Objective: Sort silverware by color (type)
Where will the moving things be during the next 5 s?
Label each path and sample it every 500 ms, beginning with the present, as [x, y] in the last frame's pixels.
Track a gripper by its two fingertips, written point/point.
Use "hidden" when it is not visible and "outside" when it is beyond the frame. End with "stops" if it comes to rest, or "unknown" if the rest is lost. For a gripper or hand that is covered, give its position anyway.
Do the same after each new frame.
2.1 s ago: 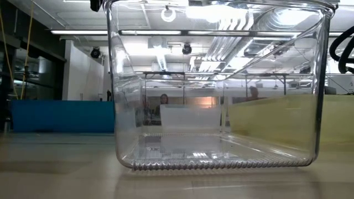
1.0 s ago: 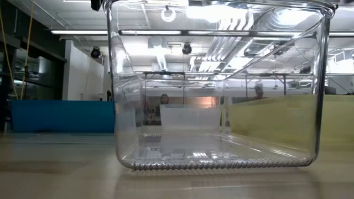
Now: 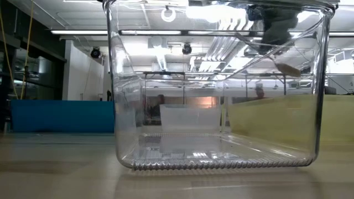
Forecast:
metal spoon: [271, 57] [279, 75] hidden hidden hidden hidden hidden hidden hidden hidden hidden
robot's right gripper: [261, 55]/[261, 55] [275, 76]/[275, 77] [283, 114]/[283, 114] [284, 110]/[286, 110] [226, 18]/[231, 33] outside outside/[223, 3] outside outside outside outside

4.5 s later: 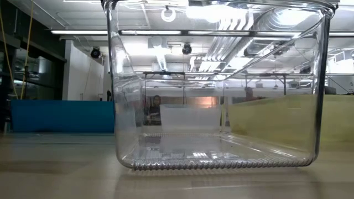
dark metal utensil: hidden hidden hidden hidden [288, 22] [212, 23] [196, 51] [196, 85] [196, 115] [200, 123] [201, 124]
robot's right gripper: outside outside outside outside [257, 14]/[257, 14] [197, 15]/[197, 15] [194, 2]/[194, 3] [182, 48]/[182, 48] [191, 109]/[191, 109] [189, 107]/[192, 109] [205, 65]/[212, 71]

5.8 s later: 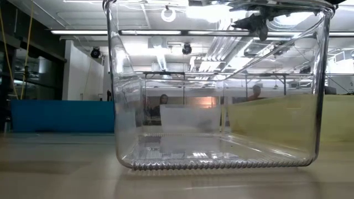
metal spoon: hidden hidden hidden hidden hidden hidden hidden hidden [225, 26] [221, 30] [206, 59]
yellow plastic bin: [299, 119] [299, 119] [299, 119] [299, 119] [299, 119] [289, 118] stops
robot's right gripper: [229, 13]/[231, 26] [230, 31]/[236, 43] [257, 100]/[268, 101] [256, 127]/[268, 126] [258, 132]/[264, 132] [260, 132]/[260, 132] [252, 95]/[252, 95] [226, 40]/[226, 40] [218, 17]/[218, 17] [217, 16]/[217, 16] [201, 60]/[201, 61]

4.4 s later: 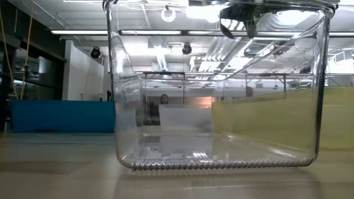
metal spoon: [225, 25] [207, 50] [202, 96] [195, 110] [196, 120] [196, 126] stops
robot's right gripper: [218, 16]/[218, 16] [203, 46]/[203, 46] [197, 93]/[197, 93] [192, 109]/[193, 109] [191, 111]/[193, 112] [189, 107]/[193, 109] [209, 57]/[215, 63] outside/[225, 0] outside outside outside/[226, 7]

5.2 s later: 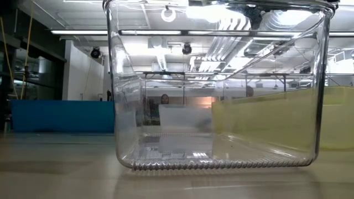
brown wooden spoon: hidden hidden hidden hidden hidden [27, 49] [108, 31] [156, 13] [165, 5] [169, 2] [172, 14]
robot's left gripper: outside outside outside outside outside [15, 66]/[15, 66] [124, 19]/[124, 19] outside outside outside [195, 32]/[195, 32]
robot's right gripper: outside/[226, 7] outside/[226, 7] outside/[226, 8] outside/[226, 9] outside/[226, 10] outside/[227, 13] [220, 9]/[220, 24] [213, 6]/[213, 21] [213, 8]/[213, 22] [213, 19]/[214, 32] [214, 29]/[217, 40]

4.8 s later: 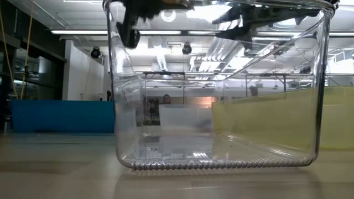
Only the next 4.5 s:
brown wooden spoon: [173, 1] [171, 33] [181, 142] [168, 139] stops
robot's left gripper: [191, 9]/[191, 9] [191, 60]/[191, 60] [186, 67]/[193, 56] [170, 22]/[173, 11] [147, 0]/outside [146, 5]/[146, 3] stops
robot's right gripper: [213, 24]/[216, 36] [215, 31]/[217, 42] [215, 32]/[218, 42] [214, 27]/[216, 39] [214, 1]/[212, 15] outside/[212, 5] [212, 1]/[212, 16] [249, 80]/[258, 81] [265, 119]/[274, 119] [268, 128]/[277, 128]

